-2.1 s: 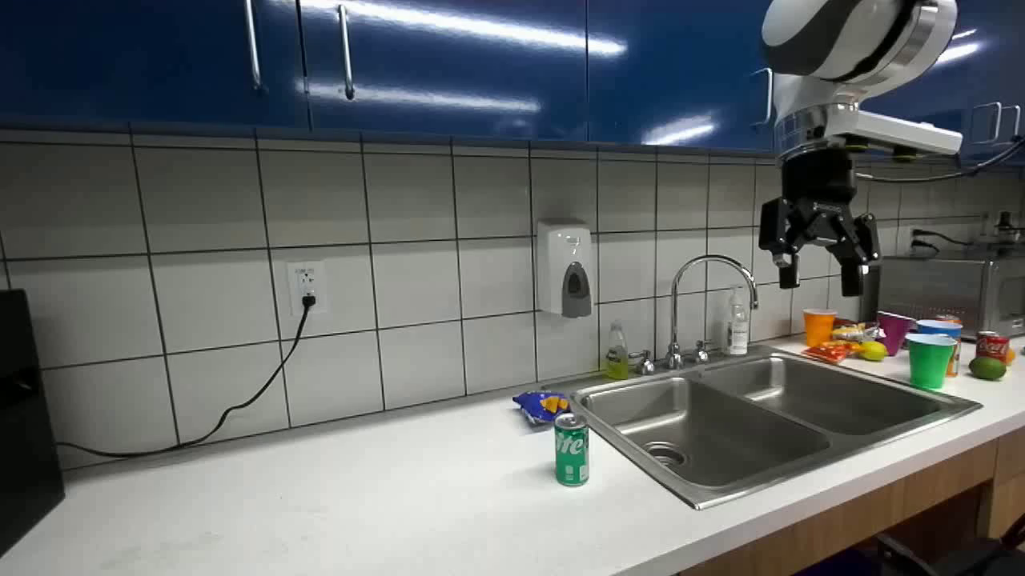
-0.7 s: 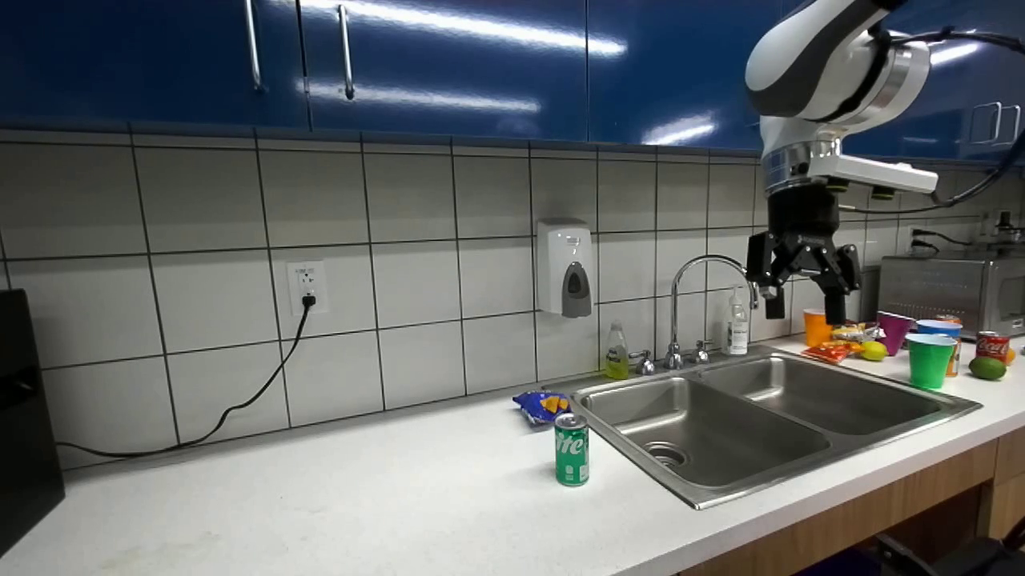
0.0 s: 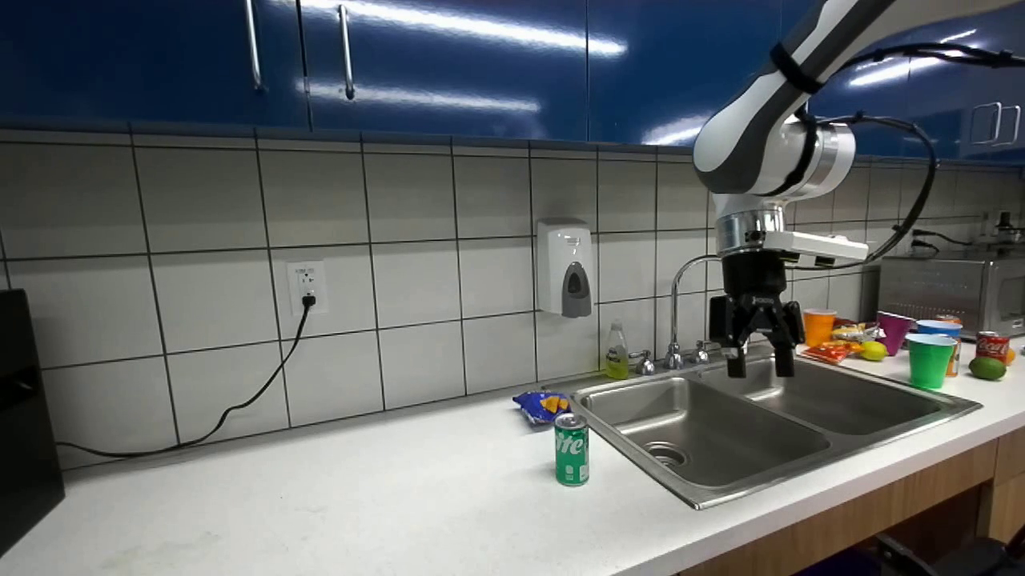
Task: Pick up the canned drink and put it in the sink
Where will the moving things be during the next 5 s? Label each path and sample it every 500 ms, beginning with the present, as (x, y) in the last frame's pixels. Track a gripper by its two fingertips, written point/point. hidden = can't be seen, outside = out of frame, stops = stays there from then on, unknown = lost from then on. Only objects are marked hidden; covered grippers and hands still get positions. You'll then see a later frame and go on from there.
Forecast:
gripper: (783, 376)/(742, 377) (732, 384)/(696, 389) (700, 388)/(666, 395) (677, 397)/(645, 405) (658, 402)/(626, 411) (652, 416)/(621, 426) (651, 415)/(620, 425) (653, 426)/(623, 438) (638, 427)/(611, 442) (617, 425)/(591, 441) (608, 429)/(583, 446)

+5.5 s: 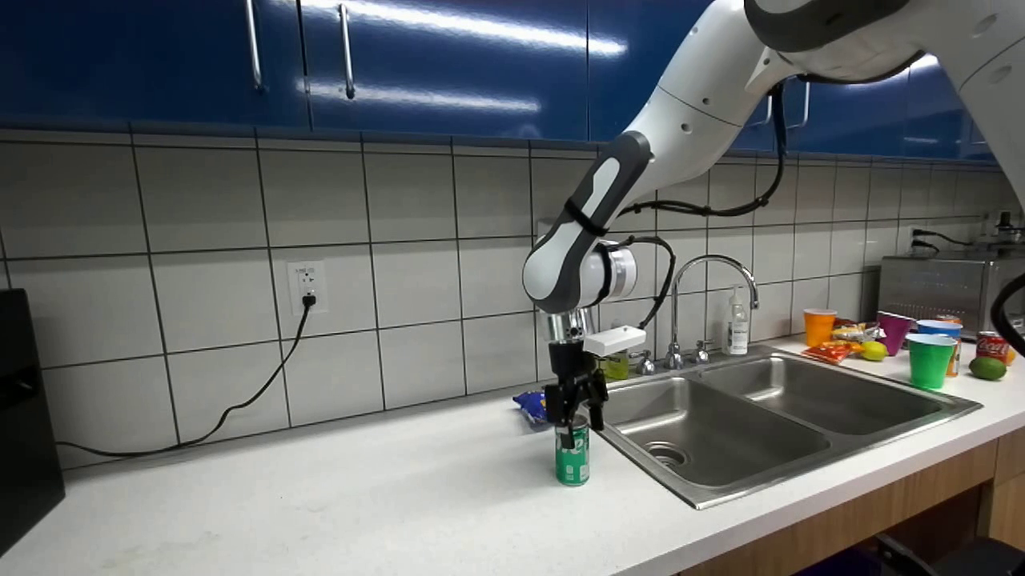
green soda can: (572, 450) (572, 450) (572, 449) (571, 447) (570, 446) (565, 436) (561, 426) (559, 417) (561, 413) (568, 409) (580, 406)
gripper: (596, 429)/(572, 447) (589, 436)/(570, 450) (587, 438)/(571, 450) (586, 438)/(570, 450) (584, 436)/(568, 447) (578, 426)/(562, 437) (574, 419)/(558, 430) (573, 412)/(557, 423) (575, 409)/(559, 420) (584, 404)/(565, 413) (595, 400)/(577, 409)

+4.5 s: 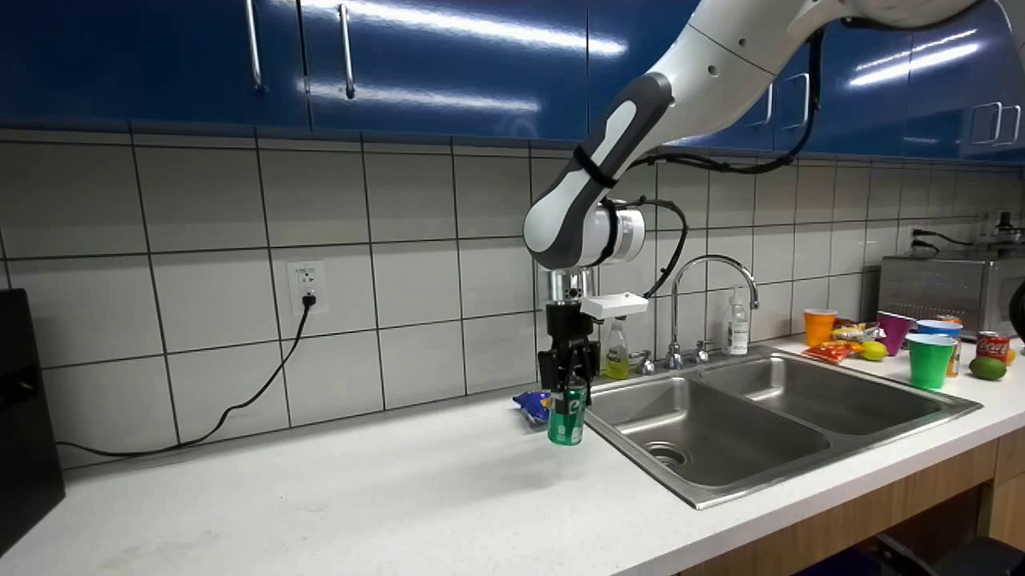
green soda can: (567, 410) (579, 407) (594, 408) (617, 411) (647, 418) (674, 422) (698, 422) (717, 426) (728, 429) (724, 429) (716, 432)
gripper: (583, 404)/(565, 413) (595, 400)/(576, 409) (609, 400)/(590, 409) (632, 403)/(612, 411) (663, 411)/(642, 419) (693, 413)/(671, 421) (716, 413)/(693, 421) (737, 420)/(713, 428) (747, 423)/(723, 430) (742, 423)/(718, 431) (732, 427)/(709, 434)

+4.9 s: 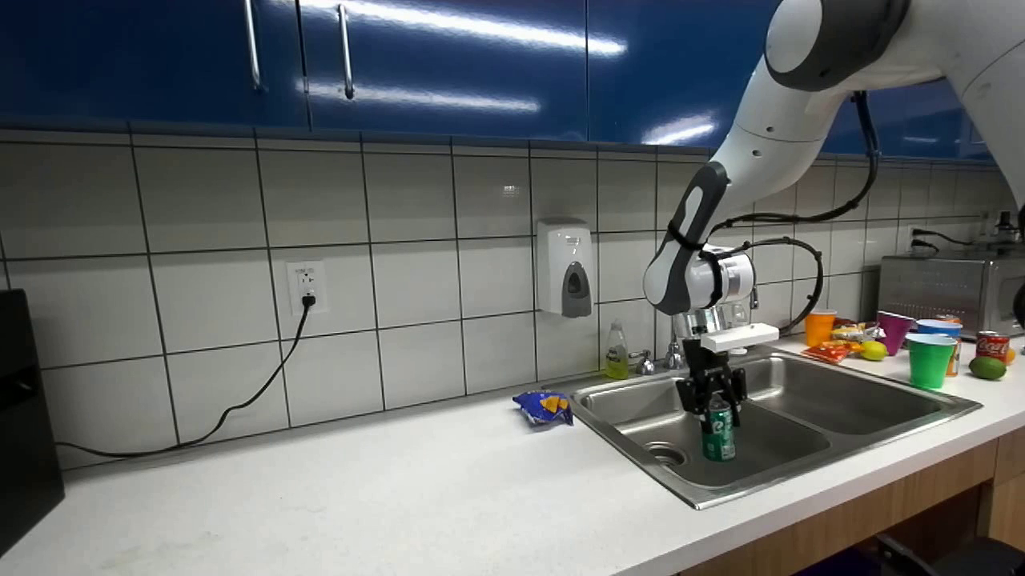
green soda can: (717, 430) (711, 437) (704, 444) (699, 451) (703, 457) stops
gripper: (734, 425)/(711, 433) (728, 431)/(706, 439) (720, 437)/(698, 445) (713, 447)/(692, 455) (717, 458)/(695, 466) (719, 463)/(698, 472) (720, 460)/(694, 471) (721, 457)/(688, 470) (719, 452)/(686, 465) (722, 443)/(688, 455) (716, 421)/(683, 432)

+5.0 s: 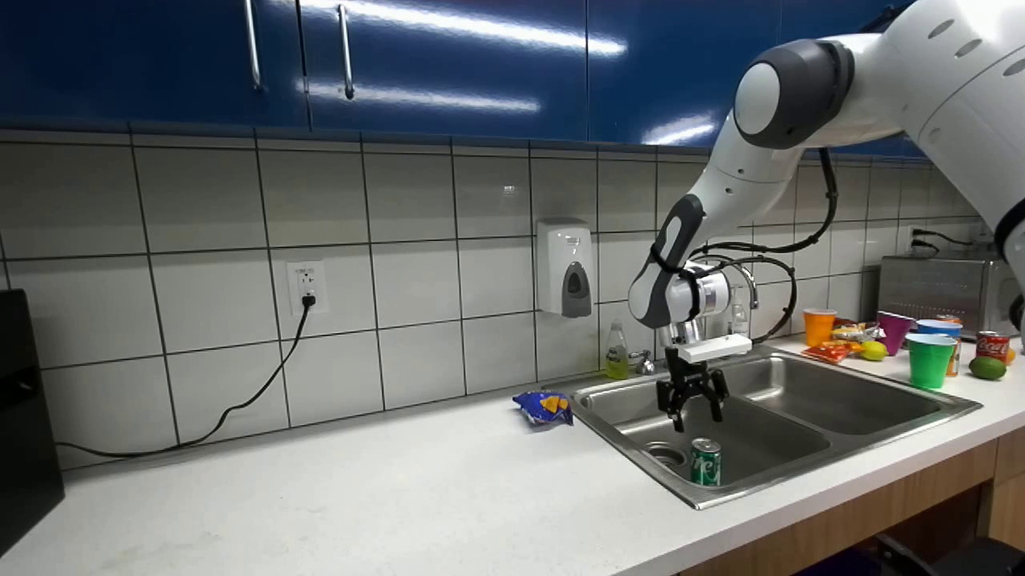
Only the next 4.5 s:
gripper: (716, 421)/(683, 432) (711, 406)/(678, 416) (702, 392)/(669, 401) (708, 389)/(673, 398) (717, 390)/(680, 401) (718, 388)/(681, 398) (708, 388)/(672, 398) (688, 387)/(654, 399) (669, 382)/(637, 394) (665, 381)/(634, 393)

